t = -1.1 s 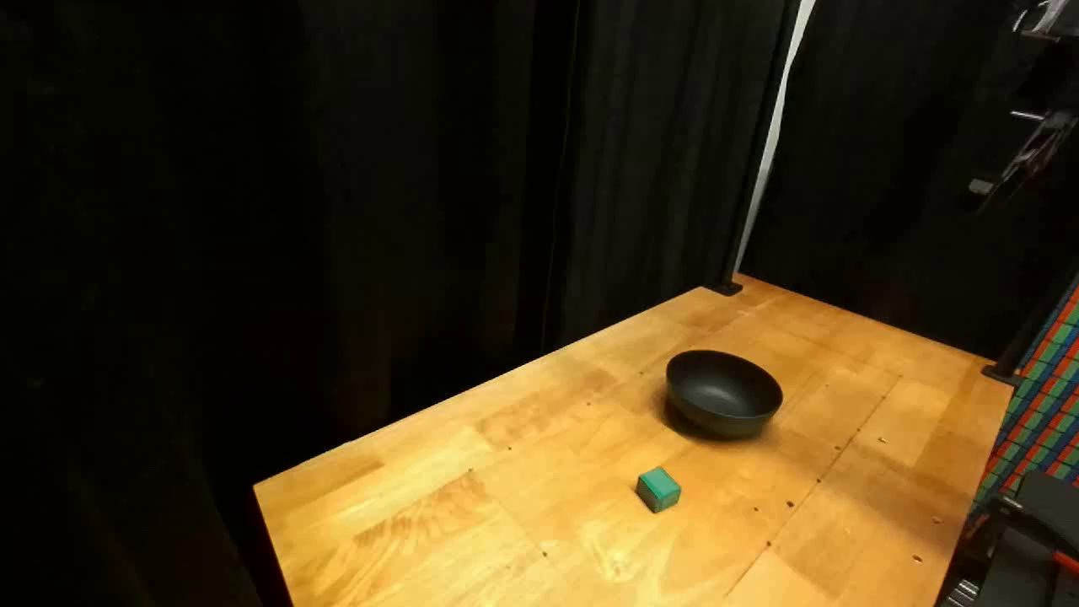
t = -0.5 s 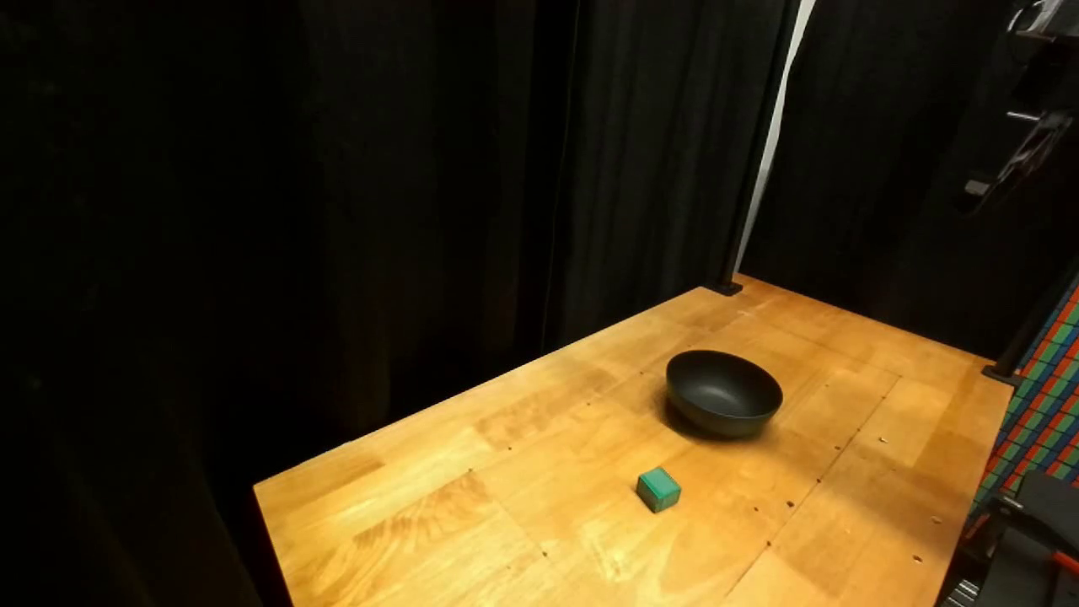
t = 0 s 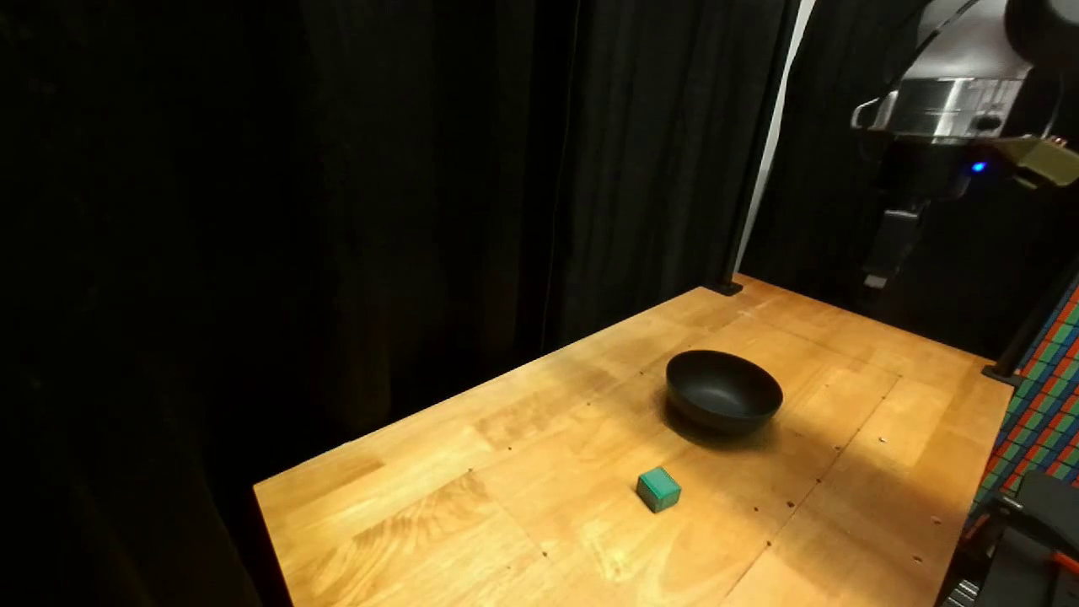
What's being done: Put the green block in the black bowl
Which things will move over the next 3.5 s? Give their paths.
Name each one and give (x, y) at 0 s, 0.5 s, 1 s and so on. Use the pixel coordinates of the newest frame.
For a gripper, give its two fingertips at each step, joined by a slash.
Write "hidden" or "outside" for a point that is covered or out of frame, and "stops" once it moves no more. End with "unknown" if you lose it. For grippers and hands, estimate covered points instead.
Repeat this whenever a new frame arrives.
green block: (658, 489) (658, 489) (658, 489) (658, 489) (660, 488) (674, 453) (697, 396) (725, 387)
robot gripper: (865, 305)/(887, 285) (772, 394)/(795, 365) (711, 460)/(738, 430) (675, 502)/(702, 467) (655, 508)/(679, 476) (662, 469)/(685, 444) (682, 407)/(709, 388) (697, 370)/(744, 352)

